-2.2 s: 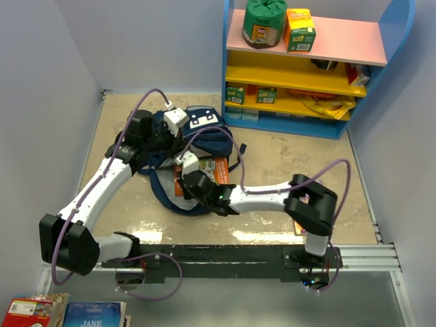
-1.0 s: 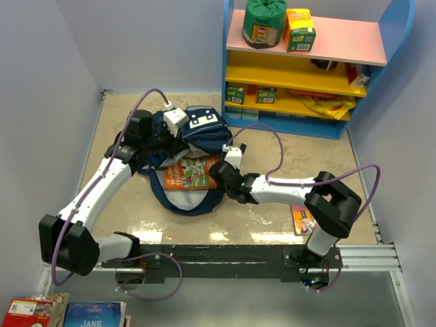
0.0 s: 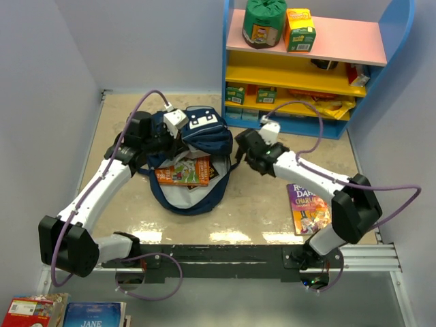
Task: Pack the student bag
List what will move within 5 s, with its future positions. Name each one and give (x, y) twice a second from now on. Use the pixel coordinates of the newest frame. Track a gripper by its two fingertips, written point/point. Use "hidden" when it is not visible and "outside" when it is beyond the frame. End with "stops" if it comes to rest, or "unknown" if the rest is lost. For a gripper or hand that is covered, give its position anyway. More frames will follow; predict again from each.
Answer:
purple Roald Dahl book: (309, 208) (309, 208) (309, 208) (309, 208) (310, 208) (311, 210) (312, 211) (310, 211) (299, 203) (291, 198) (291, 198)
robot's left gripper: (189, 146)/(189, 146) (189, 148)/(189, 148) (191, 150)/(191, 150) stops
robot's right gripper: (245, 153)/(266, 160) (304, 162)/(320, 174) (304, 171)/(320, 182) (286, 182)/(300, 189) (286, 184)/(298, 189) (300, 181)/(313, 189) (319, 182)/(331, 191) (319, 189)/(319, 189) (273, 186)/(273, 186) (252, 167)/(268, 172) (267, 174)/(285, 183)

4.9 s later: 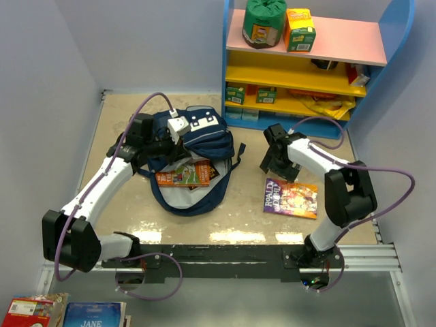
purple Roald Dahl book: (291, 198) (292, 199) (293, 199) (293, 195) (261, 184) (246, 203) (245, 217) (246, 217) (248, 218) (248, 214) (244, 202)
robot's right gripper: (268, 172)/(286, 181) (267, 175)/(286, 184) (274, 183)/(285, 187) (275, 185)/(275, 185) (247, 164)/(247, 164) (244, 151)/(244, 151) (238, 197)/(259, 194) (228, 211)/(249, 207) (229, 215)/(247, 212) (236, 217)/(236, 217) (241, 192)/(241, 192)

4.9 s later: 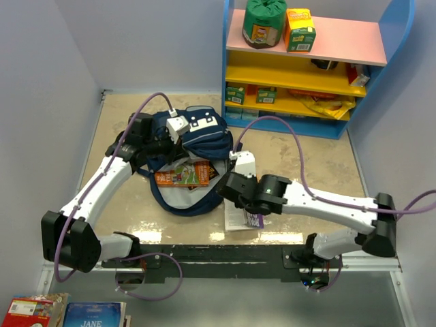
purple Roald Dahl book: (246, 203) (227, 196) (206, 185) (195, 176) (193, 171) (191, 166) (190, 164) (187, 162) hidden hidden hidden
robot's left gripper: (188, 152)/(189, 152) (189, 150)/(189, 150) (188, 147)/(188, 147) (187, 150)/(187, 150) (187, 152)/(187, 152) (186, 152)/(187, 152) (186, 152)/(186, 152) (186, 154)/(186, 154) (188, 162)/(192, 175) (183, 143)/(187, 167) (134, 133)/(147, 145)
robot's right gripper: (241, 194)/(241, 194) (219, 199)/(219, 199) (202, 191)/(202, 191) (192, 198)/(192, 198) (183, 180)/(185, 172) (189, 180)/(189, 180) (196, 193)/(196, 193) (191, 177)/(191, 177) (201, 189)/(207, 184) (193, 179)/(200, 175) (166, 162)/(169, 160)

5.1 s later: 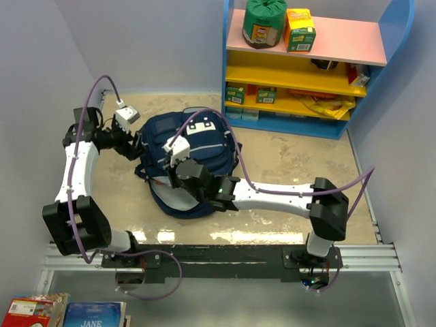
navy blue backpack: (188, 162) (188, 162) (187, 161) (187, 159) (191, 159) (205, 163) (217, 166) (222, 166) (222, 166) (220, 165) (202, 159)
robot's left gripper: (135, 138)/(147, 150) (136, 151)/(148, 163) (123, 153)/(132, 158) (119, 153)/(128, 158) (124, 154)/(133, 162) (159, 135)/(166, 149) (165, 147)/(169, 162) (172, 138)/(176, 161) (191, 152)/(189, 174) (192, 162)/(192, 163) (167, 158)/(167, 158)
robot's right gripper: (165, 167)/(166, 166) (188, 217)/(189, 215) (131, 173)/(137, 166) (151, 199)/(153, 187) (161, 188)/(162, 187) (193, 197)/(193, 197) (215, 192)/(215, 192) (223, 196)/(223, 196) (226, 200)/(226, 200) (225, 198)/(225, 198) (210, 183)/(210, 183)

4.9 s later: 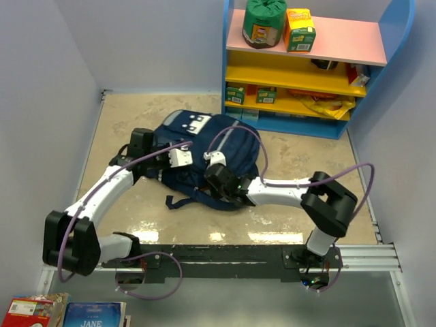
navy blue backpack: (204, 159) (186, 155) (176, 152) (180, 152) (181, 153) (181, 153) (181, 154) (182, 155) (182, 156) stops
robot's left gripper: (173, 156)/(173, 156) (159, 170)/(159, 170) (162, 169)/(162, 169) (163, 168)/(163, 169) (165, 169)/(165, 169) (165, 170)/(166, 170) (166, 170)/(166, 170) (165, 173)/(165, 173) (165, 174)/(165, 174) stops
robot's right gripper: (213, 188)/(213, 188) (207, 165)/(215, 163) (213, 181)/(222, 178) (201, 190)/(210, 187) (196, 180)/(206, 177) (197, 181)/(205, 178) (197, 186)/(202, 184) (203, 185)/(203, 185) (201, 192)/(212, 187) (201, 188)/(206, 186) (206, 185)/(206, 185)

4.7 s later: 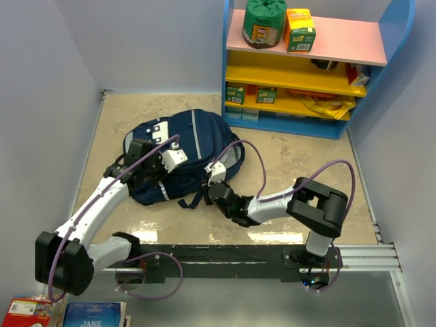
robot's left gripper: (165, 175)/(165, 175) (165, 178)/(165, 178) (165, 179)/(165, 179) (166, 180)/(166, 180) (166, 181)/(166, 181) (166, 182)/(166, 182) (166, 182)/(166, 182) (166, 183)/(166, 183) (166, 182)/(167, 183) (166, 163)/(175, 186) (191, 179)/(194, 202)
robot's right gripper: (202, 186)/(203, 186) (209, 183)/(209, 183) (207, 189)/(217, 185) (199, 193)/(206, 190) (201, 190)/(201, 190) (203, 189)/(209, 187) (198, 193)/(209, 190) (204, 191)/(206, 190) (204, 192)/(206, 191) (208, 194)/(210, 193) (212, 193)/(214, 193)

